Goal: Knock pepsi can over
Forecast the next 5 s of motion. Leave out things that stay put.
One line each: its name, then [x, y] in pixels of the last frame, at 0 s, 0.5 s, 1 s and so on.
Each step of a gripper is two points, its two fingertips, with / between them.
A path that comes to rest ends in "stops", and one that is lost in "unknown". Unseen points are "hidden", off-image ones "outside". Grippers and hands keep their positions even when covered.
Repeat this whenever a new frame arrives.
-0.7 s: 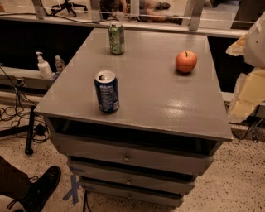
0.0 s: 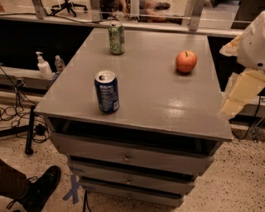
white robot gripper with yellow fingers: [222, 117]/[221, 51] [193, 106]/[200, 48] [163, 95]/[179, 44] [145, 100]/[165, 53] [132, 108]/[154, 62] [124, 109]/[146, 64] [115, 110]/[138, 67] [106, 108]/[128, 70] [96, 101]/[114, 75] [89, 96]/[102, 79] [91, 93]/[102, 78]

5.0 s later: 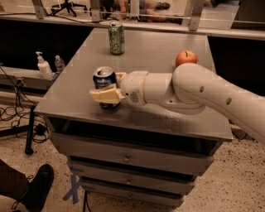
blue pepsi can: [106, 88] [111, 82] [116, 81] [122, 82] [127, 84] [130, 85] [133, 85] [136, 86] stops
white robot gripper with yellow fingers: [91, 93]/[102, 78] [95, 88]/[106, 72] [102, 88]/[112, 73] [110, 92]/[118, 76] [118, 96]/[124, 79] [121, 98]/[127, 81] [124, 99]/[129, 81] [126, 99]/[132, 82] [127, 104]/[135, 76] [129, 109]/[139, 69] [136, 103]/[149, 62]

